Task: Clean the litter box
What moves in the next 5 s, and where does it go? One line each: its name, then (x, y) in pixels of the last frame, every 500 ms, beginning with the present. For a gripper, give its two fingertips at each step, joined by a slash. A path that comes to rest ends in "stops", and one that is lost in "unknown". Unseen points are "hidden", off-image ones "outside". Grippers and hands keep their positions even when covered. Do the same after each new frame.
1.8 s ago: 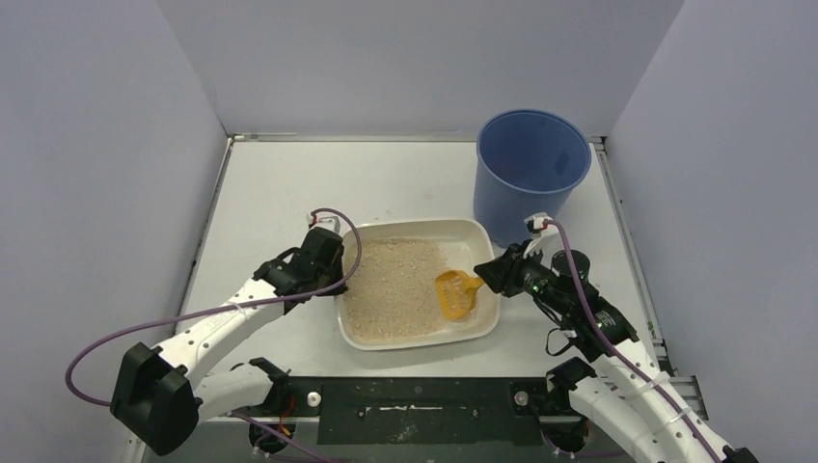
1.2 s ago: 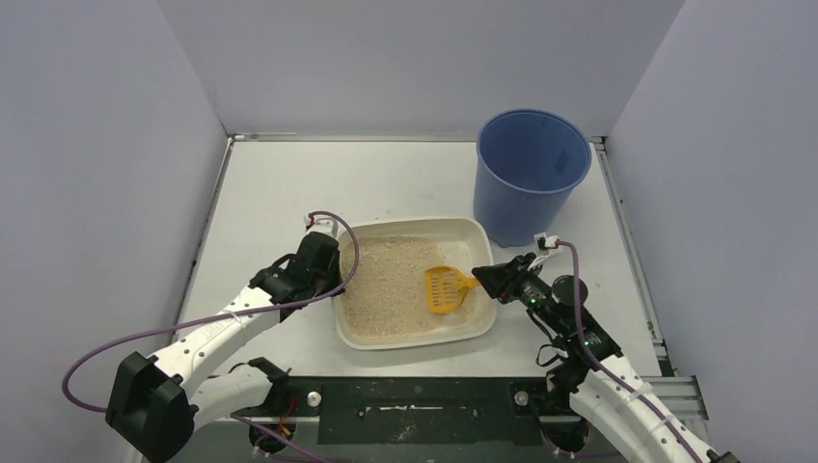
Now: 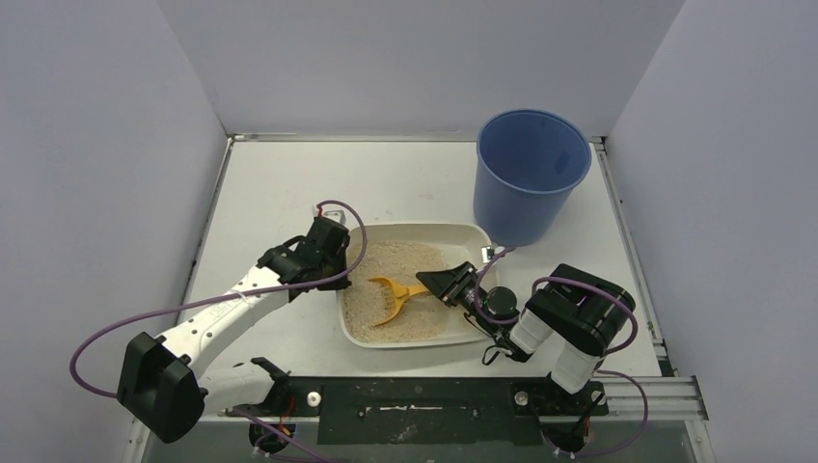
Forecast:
yellow slotted litter scoop: (409, 298) (418, 302) (427, 296) (437, 274) (450, 262) (454, 262) (450, 272) (447, 277) (451, 274) (453, 254) (470, 203)
robot's left gripper: (344, 281)/(347, 281) (339, 292)/(343, 291) (339, 298)/(342, 297) (342, 296)/(355, 293) (337, 283)/(368, 276) (335, 271)/(370, 265) (330, 268)/(366, 264) (329, 268)/(365, 264) (328, 267)/(364, 264) (320, 250)/(358, 249) (321, 241)/(359, 241)
robot's right gripper: (417, 273)/(419, 274) (425, 280)/(427, 282) (447, 268)/(449, 270) (461, 253)/(461, 255) (492, 240)/(490, 240) (492, 242)/(490, 243) (482, 251)/(481, 254) (477, 258)/(476, 261) (482, 257)/(481, 260) (485, 236)/(484, 238) (508, 189)/(508, 191)

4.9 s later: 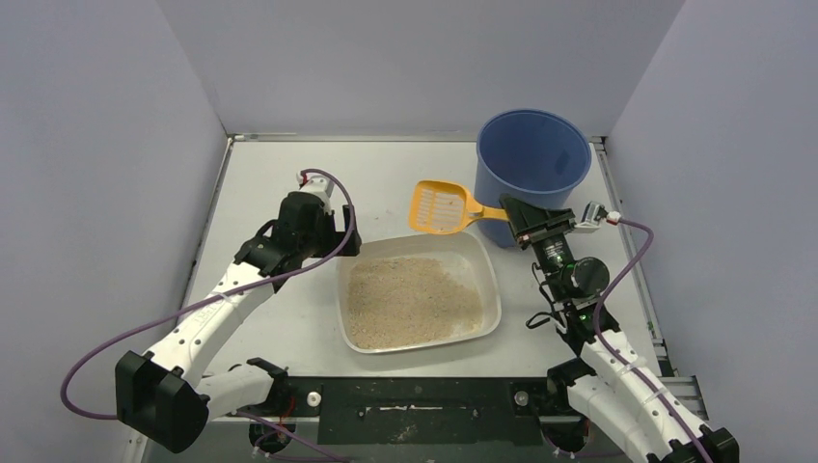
yellow slotted litter scoop: (464, 210) (510, 155) (549, 140) (561, 126) (533, 122) (500, 140) (467, 217) (438, 274) (418, 283) (413, 290) (416, 294)
robot's right gripper: (504, 194)/(504, 196) (556, 155)/(557, 159) (575, 124)/(583, 127) (543, 112)/(552, 107) (507, 109)/(515, 103) (492, 117)/(502, 113) (485, 186)/(492, 185) (454, 249)/(458, 250) (436, 251)/(439, 254) (426, 255)/(433, 262) (443, 246)/(460, 254)

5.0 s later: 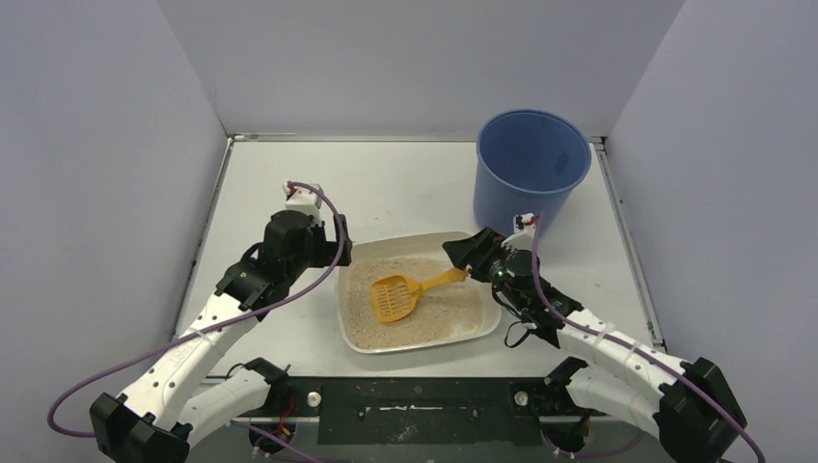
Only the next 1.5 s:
robot's left gripper: (310, 240)/(350, 242) (308, 240)/(348, 241) (318, 233)/(356, 236) (330, 239)/(365, 249)
robot's right gripper: (446, 244)/(464, 252) (482, 233)/(518, 238) (513, 216)/(556, 228) (516, 218)/(563, 223)

